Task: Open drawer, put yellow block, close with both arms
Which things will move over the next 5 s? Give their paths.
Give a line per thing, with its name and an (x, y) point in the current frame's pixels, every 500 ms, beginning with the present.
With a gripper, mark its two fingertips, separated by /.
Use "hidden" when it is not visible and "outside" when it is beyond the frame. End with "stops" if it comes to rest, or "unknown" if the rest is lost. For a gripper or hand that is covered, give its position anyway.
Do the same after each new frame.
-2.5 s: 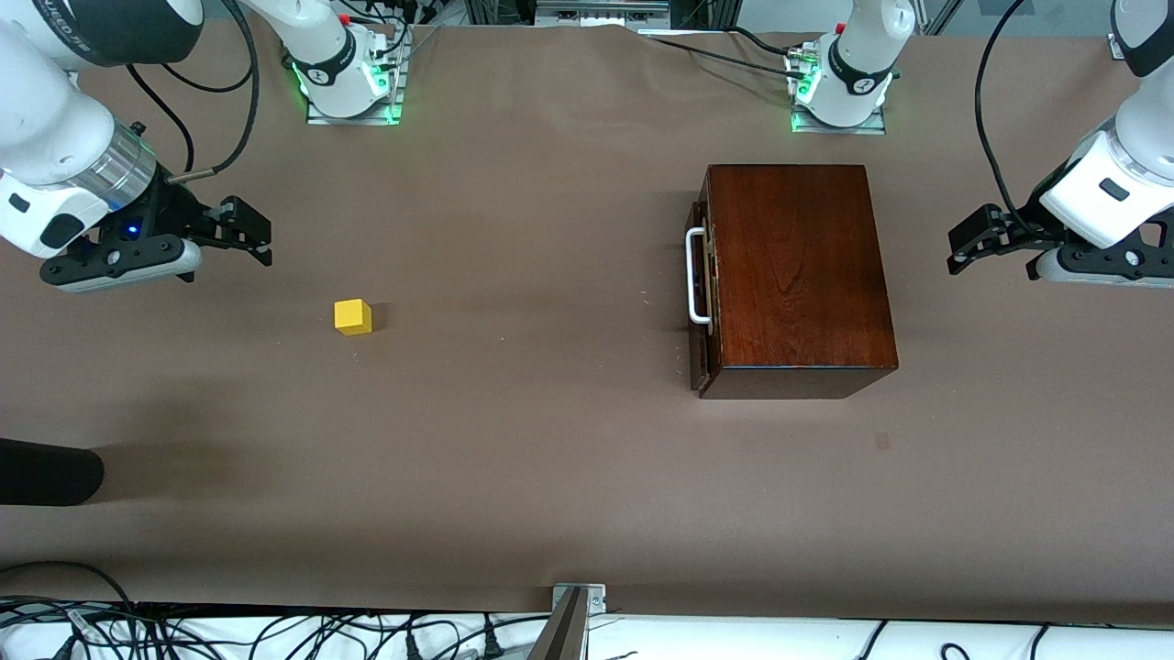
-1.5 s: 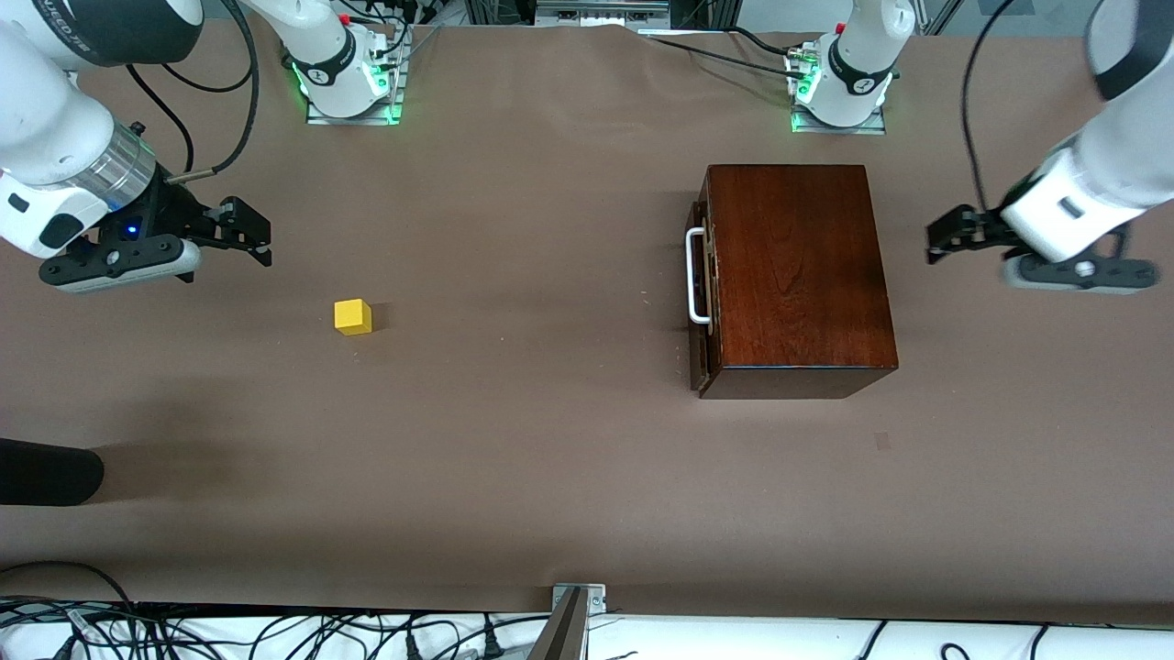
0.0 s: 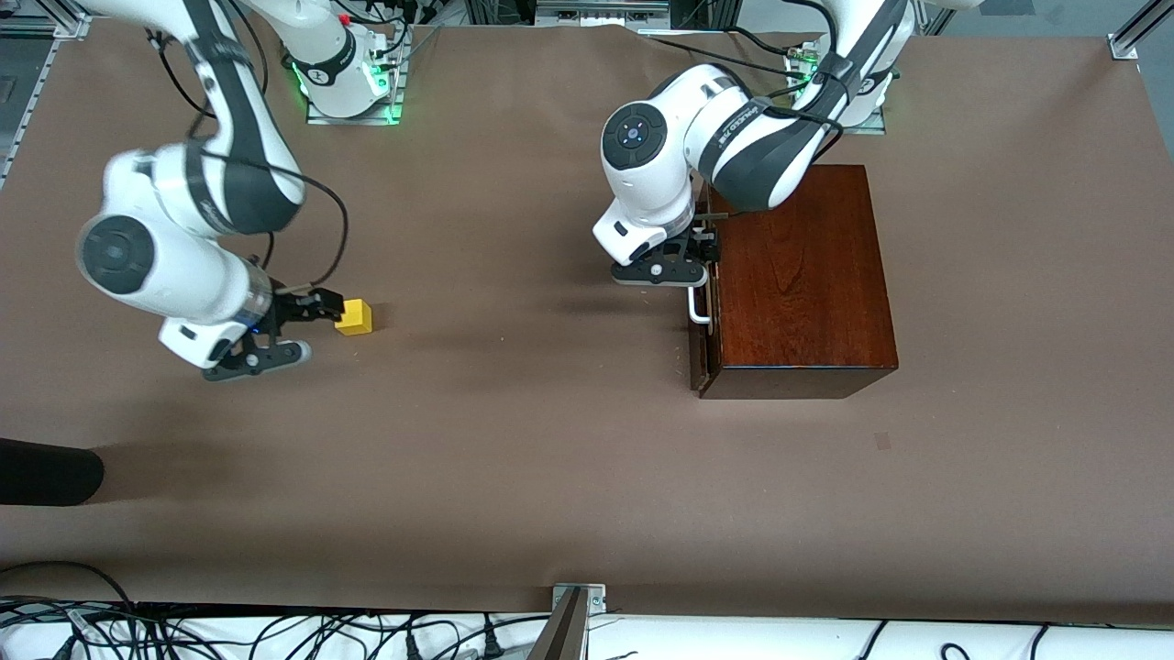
yellow block: (352, 317) (352, 317) (352, 317) (350, 319) (343, 323) (336, 332) (331, 346) (366, 343) (471, 298) (569, 245) (620, 216)
wooden drawer with white handle: (785, 277) (785, 277) (780, 277) (760, 277) (728, 277) (711, 277) stops
robot's left gripper: (648, 256)/(702, 258) (644, 269)/(696, 269) (643, 275)/(692, 272) (623, 278)/(672, 275) (577, 274)/(627, 273) (556, 270)/(606, 270) (558, 263)/(611, 263) (652, 267)/(718, 270) (833, 280)/(907, 280) (937, 250)/(1009, 249) (953, 238)/(1026, 243)
robot's right gripper: (279, 329)/(334, 316) (322, 336)/(371, 324) (328, 331)/(375, 320) (329, 329)/(367, 321) (333, 331)/(360, 325) (311, 341)/(341, 334) (311, 356)/(342, 347) (345, 357)/(375, 344) (442, 327)/(468, 308) (570, 259)/(586, 233) (630, 228)/(634, 201)

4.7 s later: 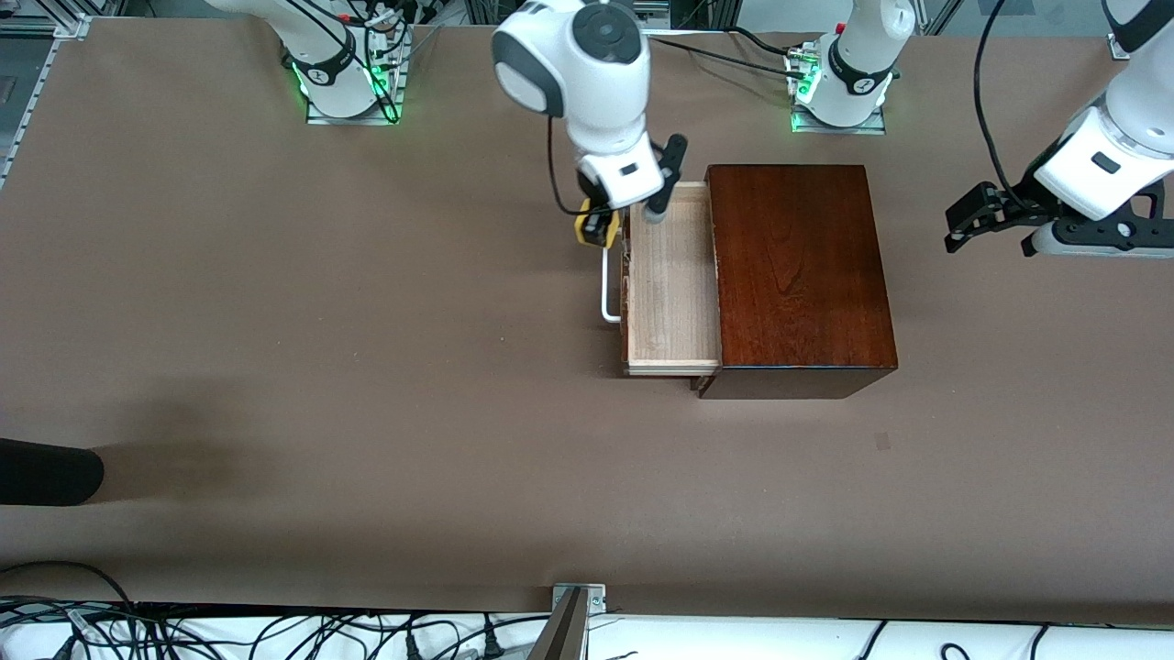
yellow block: (596, 227) (638, 207) (653, 224) (652, 233) (652, 243) (651, 253) (651, 253) (651, 253) (651, 253) (655, 253) (668, 254)
robot's left gripper: (952, 241)/(1026, 244) (950, 238)/(1022, 242) (948, 235)/(1021, 240) (945, 230)/(1018, 235) (943, 228)/(1016, 232) (938, 226)/(1010, 232) (920, 213)/(992, 222) (763, 177)/(819, 208) (661, 153)/(708, 193) (608, 194)/(621, 250) (573, 241)/(570, 290)
robot's right gripper: (598, 244)/(609, 217) (652, 224)/(652, 197) (665, 240)/(663, 214) (662, 257)/(659, 232) (658, 271)/(655, 241) (666, 276)/(663, 231) (595, 312)/(608, 261) (447, 349)/(495, 293) (290, 292)/(361, 246) (173, 241)/(247, 205) (166, 223)/(241, 198)

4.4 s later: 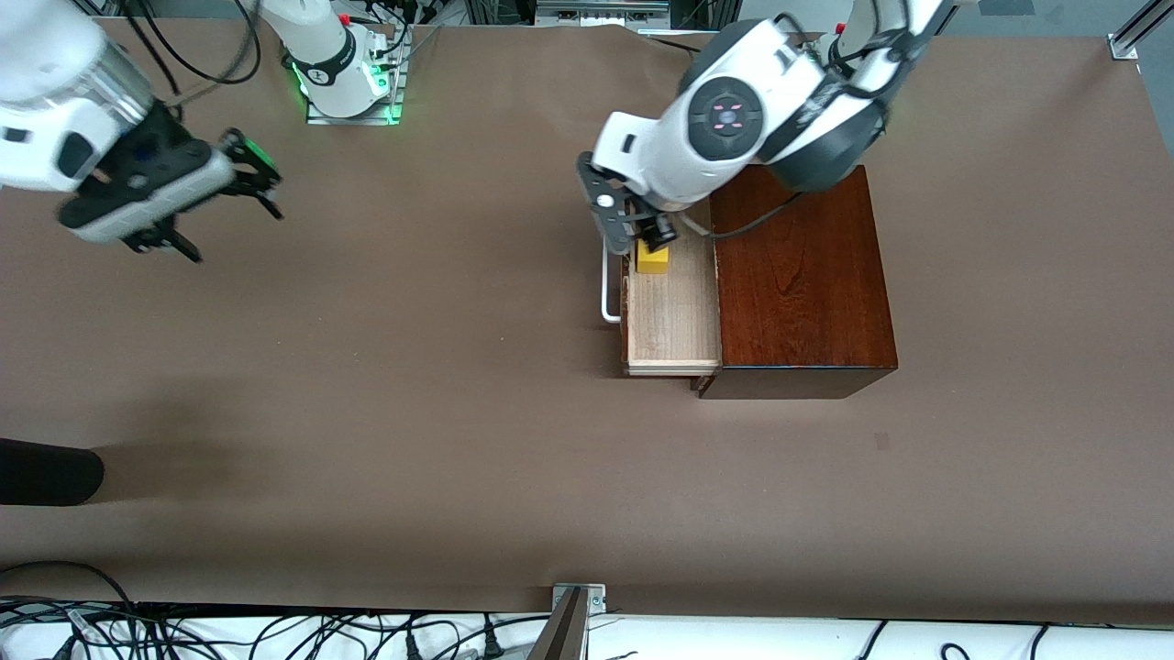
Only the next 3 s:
yellow block: (651, 253) (664, 254) (677, 254) (690, 255) hidden hidden hidden
wooden drawer with white handle: (704, 277) (717, 277) (730, 277) (743, 277) (785, 277) stops
robot's left gripper: (622, 179)/(645, 234) (579, 238)/(578, 288) (601, 237)/(600, 285) (640, 233)/(640, 283) (684, 233)/(689, 284) (709, 237)/(727, 292) (823, 263)/(875, 315)
robot's right gripper: (200, 256)/(274, 217) (158, 228)/(232, 201) (160, 216)/(236, 194) (146, 217)/(222, 197) (155, 226)/(228, 207) (151, 235)/(226, 216) (154, 236)/(229, 217)

